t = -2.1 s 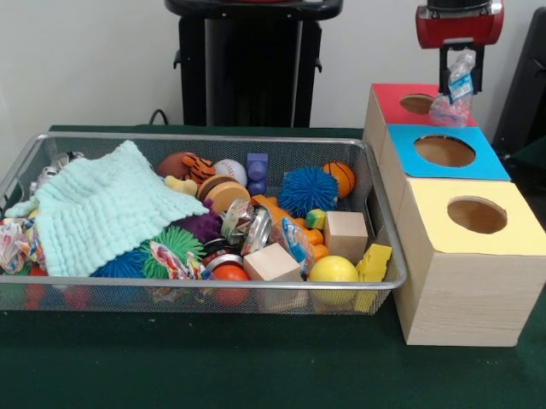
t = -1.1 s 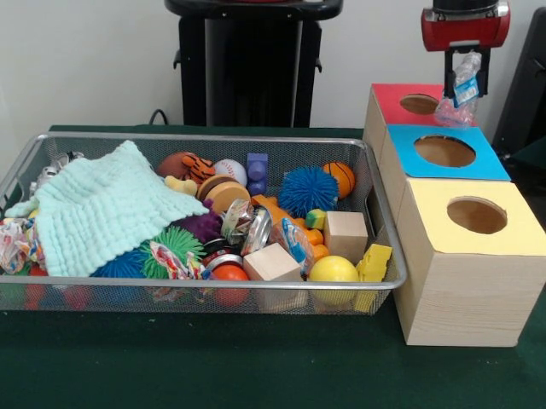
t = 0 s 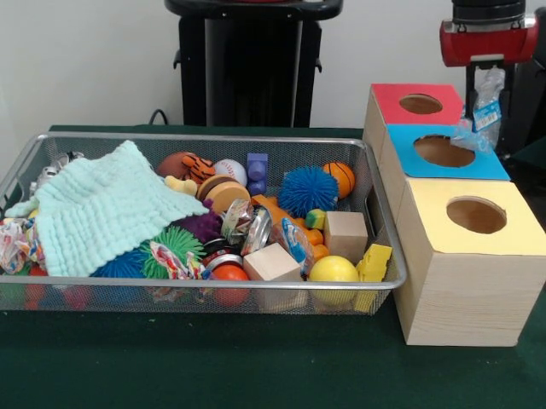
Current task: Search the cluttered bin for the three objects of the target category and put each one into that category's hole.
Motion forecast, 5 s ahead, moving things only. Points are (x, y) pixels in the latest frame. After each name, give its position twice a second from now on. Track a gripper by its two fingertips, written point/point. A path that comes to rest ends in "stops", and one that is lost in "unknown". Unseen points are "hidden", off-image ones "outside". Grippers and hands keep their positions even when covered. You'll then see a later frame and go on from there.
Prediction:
crushed clear plastic bottle with blue label: (481, 113) (483, 114) (455, 117) (436, 121) (434, 141) (440, 143) stops
gripper: (491, 117)/(473, 117) (493, 117)/(475, 117) (465, 119)/(446, 119) (446, 123)/(428, 123) (446, 144)/(427, 144) (452, 147)/(433, 146) (450, 143)/(431, 143) (451, 142)/(433, 143) (450, 140)/(432, 140) stops

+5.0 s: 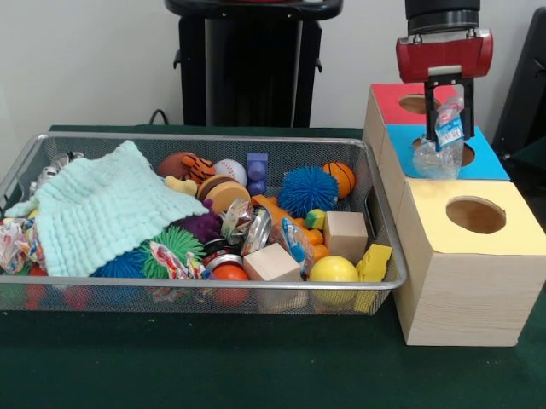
crushed clear plastic bottle with blue label: (441, 141) (440, 141) (439, 139) (436, 133) (434, 131) (435, 130) (439, 131) stops
gripper: (454, 137)/(435, 139) (451, 135)/(434, 136) (448, 132)/(430, 133) (442, 126)/(426, 127) (436, 123)/(420, 124) (438, 121)/(422, 122) (443, 123)/(427, 124) (446, 125)/(430, 126) (447, 128)/(431, 128) stops

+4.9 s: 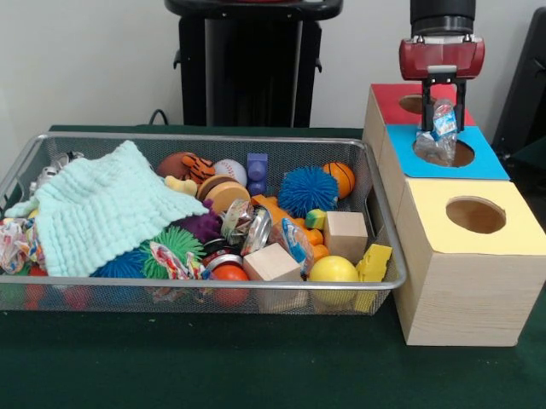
crushed clear plastic bottle with blue label: (438, 135) (444, 137) (451, 137) hidden hidden hidden hidden hidden hidden hidden hidden
gripper: (445, 130)/(429, 130) (453, 136)/(436, 135) (456, 146)/(440, 145) (453, 159)/(419, 156) (442, 162)/(408, 158) (401, 137)/(364, 133) (308, 122)/(271, 117) (298, 143)/(262, 137) (289, 171)/(254, 167) (275, 173)/(242, 173) (282, 174)/(253, 177)

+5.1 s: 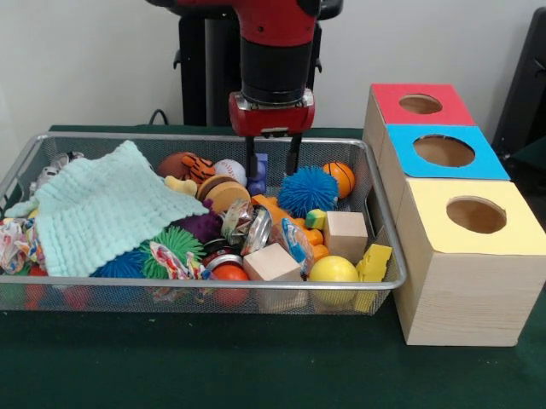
gripper: (283, 174)/(254, 178) (311, 176)/(282, 181) (305, 175)/(274, 180) (305, 202)/(269, 205) (302, 254)/(267, 260) (298, 276)/(267, 286) (270, 266)/(240, 276) (238, 224)/(205, 233) (256, 214)/(223, 222) (276, 209)/(247, 220) (286, 214)/(260, 225)

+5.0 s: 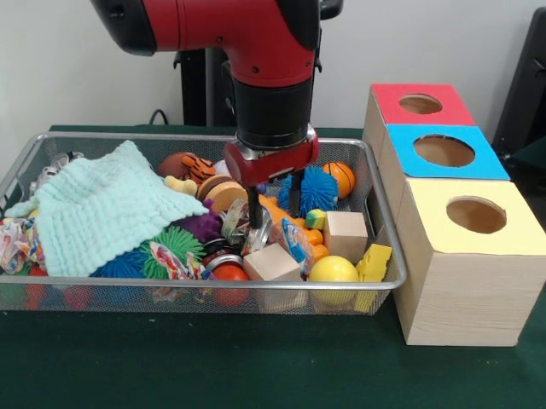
crushed clear plastic bottle with blue label: (292, 245) (292, 245) (295, 242) (296, 240) (292, 241) (276, 236) (270, 231) (257, 206) (243, 165) (273, 140) (336, 125)
crushed silver can: (247, 227) (247, 227) (247, 227) (247, 227) (247, 227) (235, 225) (229, 222) (227, 224) (226, 225) (234, 222) (234, 222)
gripper: (288, 216)/(261, 228) (318, 237)/(293, 249) (333, 242)/(311, 255) (329, 244)/(310, 256) (308, 239)/(289, 248) (274, 237)/(272, 237) (272, 233)/(270, 233) (265, 205)/(263, 206) (243, 153)/(241, 152) (275, 133)/(273, 133) (346, 119)/(345, 120)

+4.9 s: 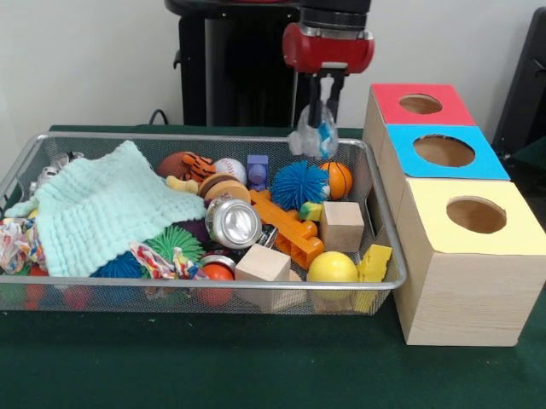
crushed clear plastic bottle with blue label: (315, 133) (384, 108) (425, 81) (431, 84) (423, 97) (428, 101) (439, 104) (442, 104) (448, 106) (438, 120) (435, 129)
gripper: (312, 128)/(310, 128) (377, 108)/(375, 108) (425, 75)/(423, 75) (438, 74)/(436, 74) (426, 94)/(425, 94) (431, 95)/(430, 95) (446, 99)/(444, 99) (448, 99)/(446, 99) (453, 97)/(451, 97) (449, 111)/(447, 111) (443, 125)/(441, 125)

